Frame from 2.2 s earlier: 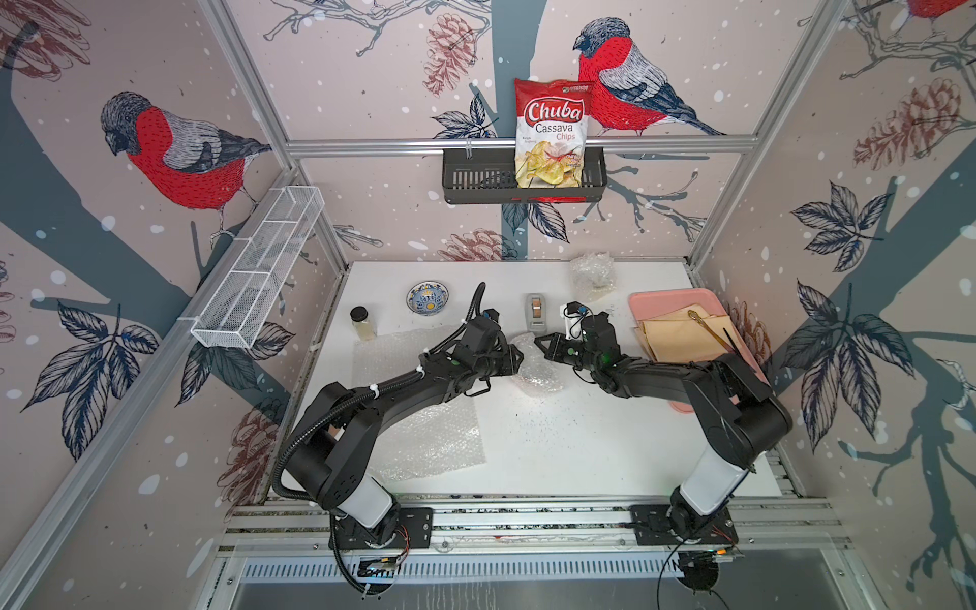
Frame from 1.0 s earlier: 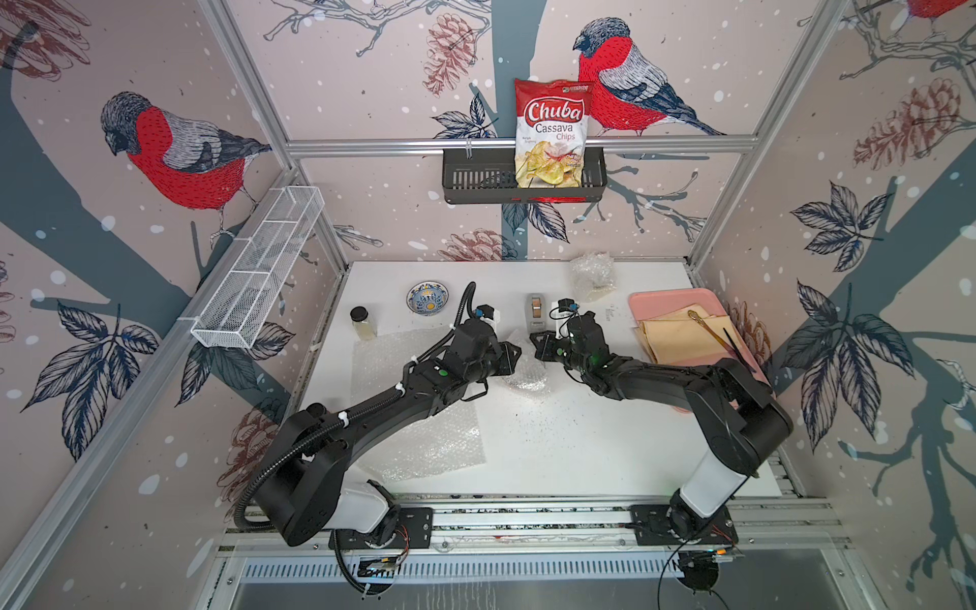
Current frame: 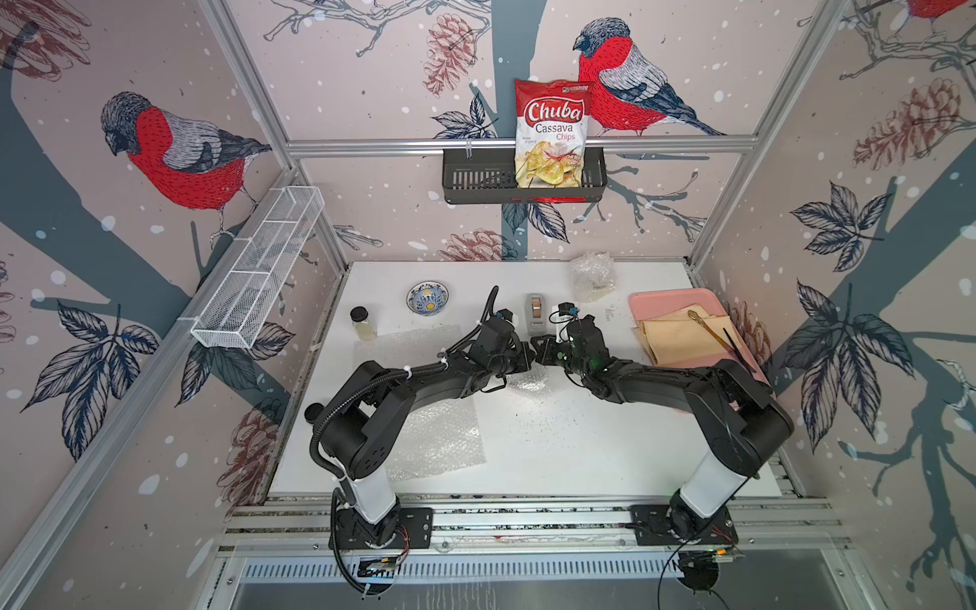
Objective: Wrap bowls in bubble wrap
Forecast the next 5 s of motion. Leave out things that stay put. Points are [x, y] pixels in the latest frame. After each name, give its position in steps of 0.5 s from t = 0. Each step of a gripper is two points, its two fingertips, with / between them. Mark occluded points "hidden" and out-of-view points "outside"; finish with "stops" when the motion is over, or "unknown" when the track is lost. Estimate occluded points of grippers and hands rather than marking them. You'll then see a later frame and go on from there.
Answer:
robot's left gripper: [532, 355]/[535, 355] [532, 358]/[534, 357] [532, 358]/[534, 358] [530, 359]/[533, 359] [528, 362]/[531, 361] [527, 363]/[529, 363] [527, 363]/[529, 363] [526, 361]/[528, 361] [521, 342]/[535, 341] [482, 361]/[498, 358] [475, 368]/[491, 364]
robot's right gripper: [531, 340]/[532, 340] [534, 342]/[534, 342] [534, 340]/[535, 340] [533, 344]/[538, 345] [527, 352]/[532, 352] [525, 359]/[532, 359] [529, 370]/[534, 370] [545, 379]/[552, 380] [549, 370]/[558, 371] [524, 360]/[537, 360] [520, 366]/[527, 366]

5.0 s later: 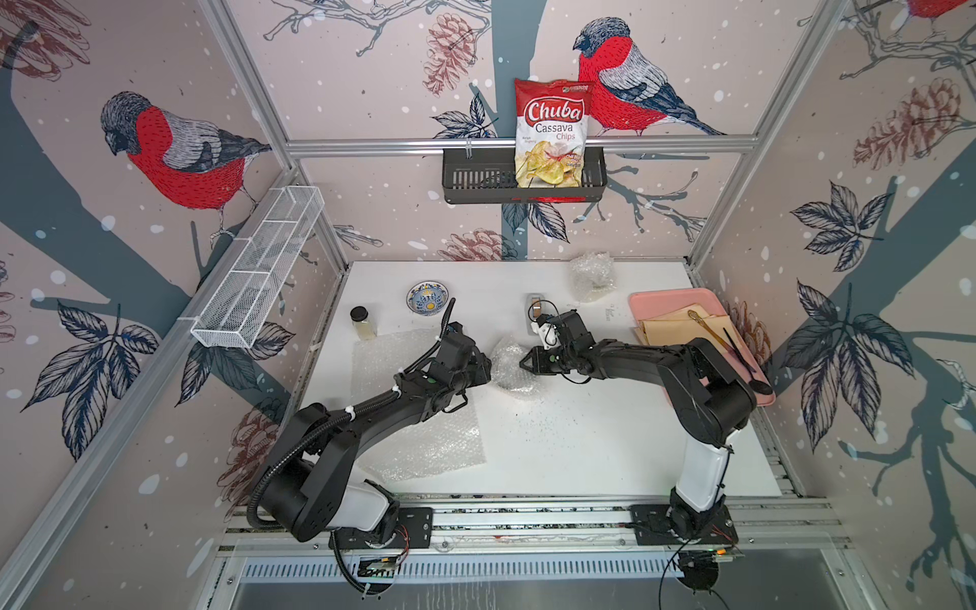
bubble-wrapped bowl: [514, 366] [496, 325] [484, 296] stops
bubble wrap sheet: [416, 401] [416, 401] [416, 401] [418, 401] [440, 397] [504, 400] [526, 405] stops
blue and yellow patterned bowl: [427, 296] [427, 296] [427, 296] [427, 296] [427, 296] [427, 296] [427, 296] [427, 296] [427, 296] [428, 298] [444, 309]
robot's left gripper: [474, 367]/[490, 363] [442, 372]/[457, 365] [435, 387]/[450, 381] [434, 398]/[457, 389] [467, 389]/[488, 387] [538, 392]/[558, 392] [542, 382]/[567, 383] [452, 340]/[474, 333] [409, 318]/[427, 309] [410, 310]/[417, 306] [413, 307]/[415, 306]
robot's right gripper: [520, 365]/[526, 365] [504, 308]/[509, 309] [488, 290]/[497, 292] [491, 280]/[508, 283] [515, 291]/[533, 292] [553, 309]/[571, 311] [564, 321]/[581, 324] [556, 350]/[574, 352] stops

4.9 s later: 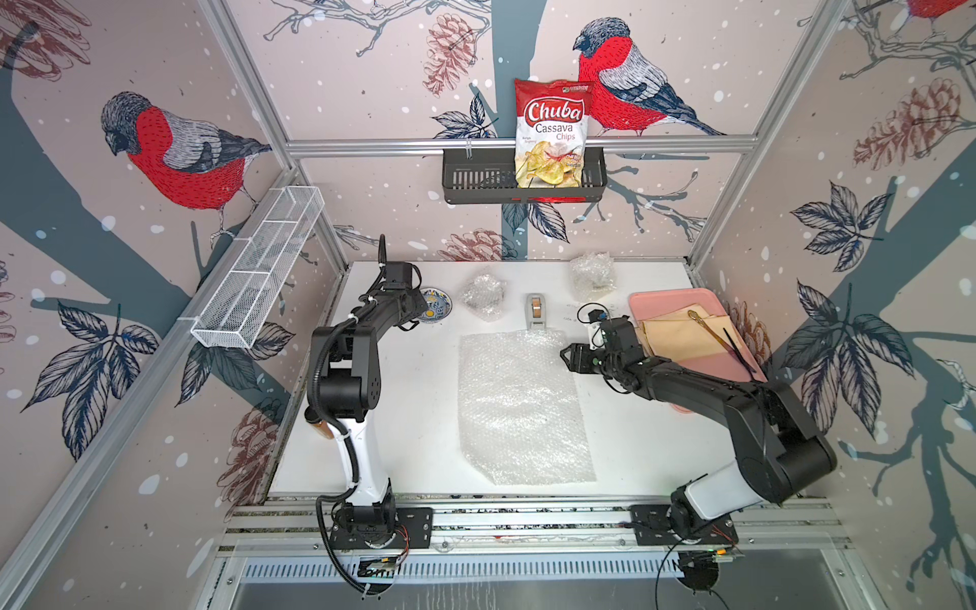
blue and yellow patterned bowl: [432, 303] [479, 323] [506, 356] [523, 375] stops
robot's left gripper: [412, 308]/[414, 307] [457, 324]/[459, 324] [503, 368]/[506, 368] [505, 372]/[507, 372] [496, 373]/[508, 372] [483, 377]/[495, 376] [480, 372]/[497, 369] [482, 370]/[504, 367] [490, 380]/[511, 377] stops
robot's right gripper: [562, 353]/[580, 354] [567, 354]/[585, 357] [567, 356]/[585, 359] [567, 356]/[585, 358] [563, 329]/[580, 333] [556, 336]/[558, 337] [544, 333]/[545, 333] [518, 377]/[519, 377] [514, 382]/[517, 382] [515, 363]/[528, 361] [526, 356]/[540, 352]

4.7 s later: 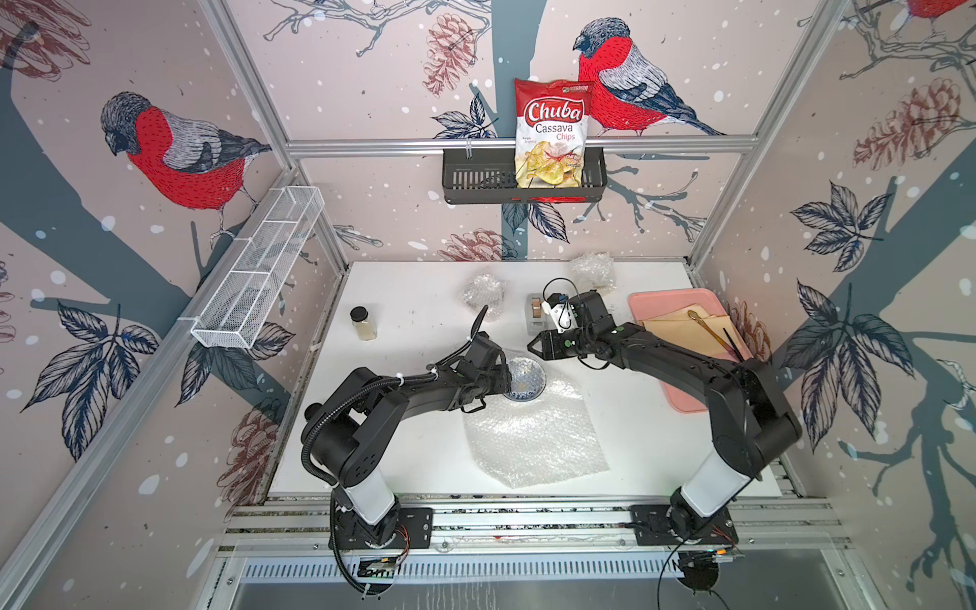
robot's left gripper: [490, 380]/[510, 377] [489, 380]/[510, 378] [486, 376]/[507, 374] [449, 357]/[469, 349] [453, 344]/[470, 333] [466, 338]/[477, 332] [471, 329]/[471, 328] [508, 347]/[508, 347] [529, 376]/[530, 375] stops
robot's right gripper: [528, 348]/[541, 346] [528, 362]/[542, 357] [527, 368]/[533, 365] [530, 369]/[533, 367] [531, 368]/[534, 366] [531, 368]/[534, 366] [532, 365]/[535, 364] [532, 364]/[535, 363] [532, 365]/[535, 364] [530, 367]/[539, 364] [520, 361]/[538, 356]

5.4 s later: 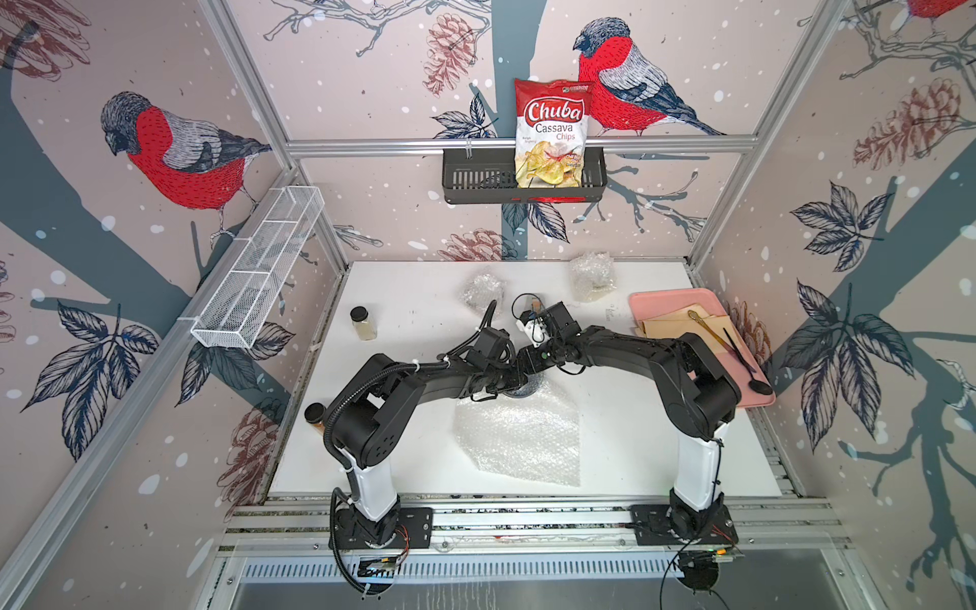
bubble wrap sheet: [517, 418] [510, 419] [507, 417] [508, 416] [509, 416] [509, 416] [508, 416] [505, 415] [499, 406] [499, 404] [508, 401]
robot's left gripper: [527, 381]/[528, 381] [522, 375]/[529, 374] [504, 361]/[515, 359] [499, 362]/[511, 359] [501, 367]/[513, 365] [506, 367]/[518, 365] [508, 367]/[520, 366] [506, 365]/[519, 364] [468, 366]/[482, 362] [428, 387]/[448, 375] [469, 359]/[469, 358]
robot's right gripper: [514, 366]/[526, 361] [524, 369]/[530, 367] [533, 367]/[538, 365] [535, 366]/[539, 365] [533, 367]/[541, 365] [531, 362]/[546, 358] [528, 356]/[547, 353] [525, 366]/[541, 364] [533, 367]/[539, 366] stops

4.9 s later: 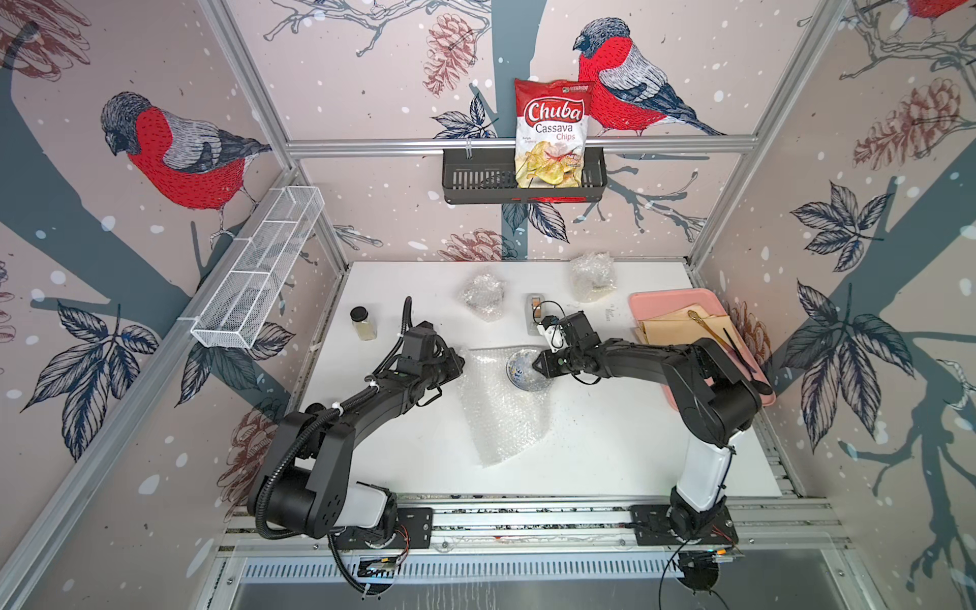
bubble wrap sheet: [505, 401] [520, 403] [525, 409] [525, 409] [525, 409] [523, 407] [523, 401] [526, 395] stops
robot's left gripper: [460, 363]/[464, 361] [509, 355]/[510, 355] [546, 376]/[547, 376] [544, 371]/[544, 371] [550, 376]/[550, 376] [541, 373]/[551, 372] [511, 361]/[527, 359] [509, 367]/[528, 368] [518, 368]/[534, 369] stops
robot's right gripper: [534, 367]/[539, 366] [534, 367]/[539, 366] [534, 367]/[540, 366] [542, 356]/[558, 355] [535, 349]/[547, 348] [539, 364]/[540, 364] [535, 370]/[535, 370] [533, 367]/[534, 367] [540, 363]/[555, 359] [517, 422]/[534, 413] [501, 432]/[517, 425]

